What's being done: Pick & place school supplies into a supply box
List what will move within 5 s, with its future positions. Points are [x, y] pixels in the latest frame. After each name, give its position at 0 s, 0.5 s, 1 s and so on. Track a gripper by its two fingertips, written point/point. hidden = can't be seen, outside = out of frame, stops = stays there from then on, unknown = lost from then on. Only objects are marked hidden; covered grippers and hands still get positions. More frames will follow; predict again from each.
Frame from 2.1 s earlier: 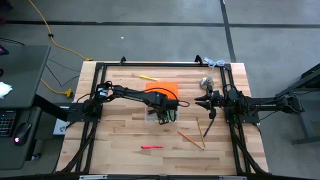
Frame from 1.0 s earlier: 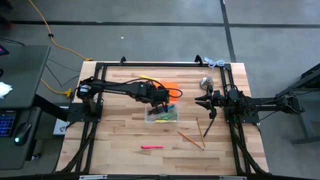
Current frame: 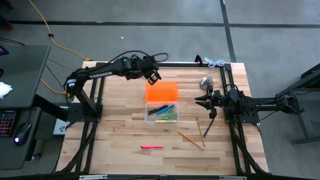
robot's left gripper: [146, 65]/[150, 69] [143, 61]/[147, 66] [144, 60]/[146, 64] [144, 60]/[145, 65] [145, 66]/[146, 71] [145, 70]/[146, 74] [146, 72]/[146, 76] [144, 75]/[144, 79] [145, 74]/[145, 78] [146, 73]/[146, 78] [146, 77]/[146, 79]

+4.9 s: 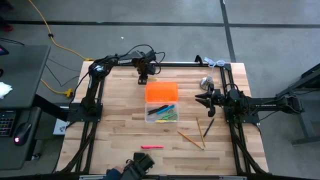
yellow pen: [147, 78] [148, 78] [146, 77] [143, 76] [141, 75] stops
robot's left gripper: [146, 77]/[146, 80] [146, 77]/[146, 79] [146, 77]/[146, 78] [144, 75]/[144, 76] [144, 73]/[144, 74] [142, 73]/[143, 75] [140, 75]/[141, 76] [140, 73]/[142, 78] [139, 74]/[142, 79] [140, 75]/[142, 78] [140, 78]/[141, 79]

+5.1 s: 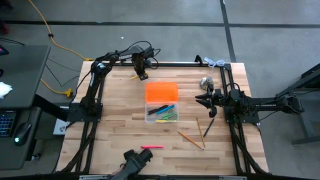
yellow pen: [139, 75] [138, 76] [138, 76] [139, 75] [153, 75] [170, 83] [180, 91] [187, 97] stops
robot's left gripper: [140, 78]/[141, 79] [140, 76]/[141, 77] [137, 78]/[137, 79] [138, 76]/[138, 77] [153, 76]/[153, 77] [168, 84]/[168, 85] [180, 91]/[181, 92] [187, 98]/[187, 99] stops
robot's right gripper: [195, 100]/[195, 98] [195, 100]/[195, 97] [195, 100]/[195, 98] [195, 100]/[195, 98] [195, 100]/[195, 98] [198, 95]/[198, 93] [201, 95]/[201, 93] [201, 96]/[200, 93] [197, 97]/[195, 93] [188, 99]/[186, 93] [186, 97]/[185, 92]

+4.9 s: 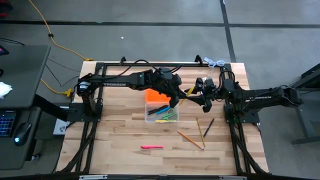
yellow pen: [186, 96] [186, 96] [186, 96] [186, 96] [186, 96] [186, 96] [187, 96] [187, 96] [175, 99] [166, 102] [162, 103]
robot's left gripper: [187, 97]/[187, 98] [187, 97]/[187, 98] [187, 97]/[187, 98] [182, 97]/[183, 100] [166, 97]/[168, 101] [145, 90]/[147, 94] [138, 90]/[140, 94] [130, 92]/[132, 95] [129, 91]/[132, 94] [128, 91]/[130, 93] [126, 92]/[128, 95]
robot's right gripper: [186, 97]/[185, 92] [185, 95]/[185, 93] [185, 94]/[185, 93] [185, 93]/[185, 93] [185, 94]/[185, 93] [185, 94]/[185, 93] [185, 94]/[185, 93] [186, 93]/[185, 92] [173, 97]/[173, 96] [162, 101]/[162, 100] [158, 102]/[158, 100]

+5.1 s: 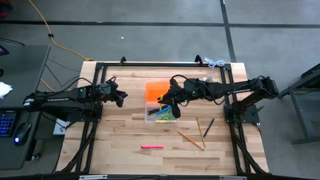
robot's right gripper: [158, 102]/[158, 100] [159, 103]/[159, 102] [158, 108]/[158, 107] [160, 109]/[160, 108] [158, 110]/[158, 108] [160, 111]/[160, 110] [160, 113]/[160, 112] [160, 114]/[160, 112] stops

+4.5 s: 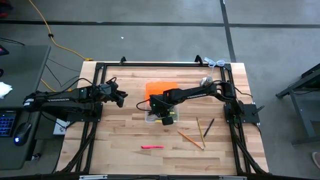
robot's right gripper: [161, 116]/[160, 114] [161, 116]/[160, 114] [161, 114]/[161, 111] [167, 111]/[166, 108] [176, 113]/[176, 110] [182, 111]/[182, 108] [194, 114]/[195, 112] [196, 120]/[198, 118] [196, 123]/[198, 121] [197, 126]/[199, 125] [196, 126]/[199, 124]

